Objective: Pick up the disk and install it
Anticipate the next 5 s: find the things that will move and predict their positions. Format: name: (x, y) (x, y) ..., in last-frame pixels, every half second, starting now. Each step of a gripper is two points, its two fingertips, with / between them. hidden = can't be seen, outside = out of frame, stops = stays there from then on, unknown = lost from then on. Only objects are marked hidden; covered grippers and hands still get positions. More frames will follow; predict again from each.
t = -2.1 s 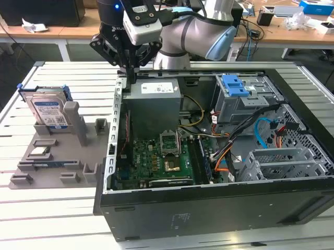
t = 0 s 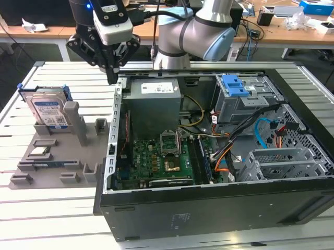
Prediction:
gripper: (112, 81)/(112, 81) (109, 81)/(109, 81) (105, 81)/(105, 81) (101, 81)/(101, 81) (97, 81)/(97, 81) (93, 81)/(92, 81) (88, 81)/(88, 81) (85, 81)/(84, 81) (81, 81)/(81, 81) (78, 81)/(78, 81) (75, 82)/(75, 82)

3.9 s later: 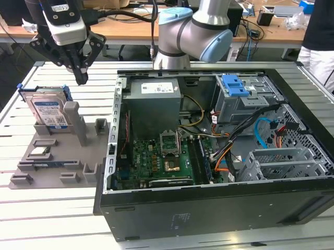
gripper: (82, 81)/(82, 81) (79, 81)/(79, 81) (76, 82)/(76, 82) (73, 82)/(73, 82) (70, 82)/(70, 82) (66, 82)/(66, 82) (61, 82)/(61, 82) (57, 82)/(57, 82) (52, 82)/(52, 82) (50, 82)/(49, 82) (46, 82)/(46, 82)

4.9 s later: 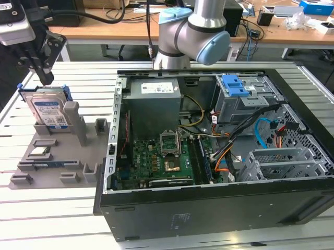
gripper: (47, 82)/(47, 82) (43, 82)/(43, 82) (35, 82)/(34, 82) (29, 82)/(29, 82) (23, 82)/(23, 82) (20, 82)/(20, 82) (15, 83)/(15, 83) (10, 83)/(10, 83) (6, 83)/(6, 83) (2, 83)/(2, 83) outside

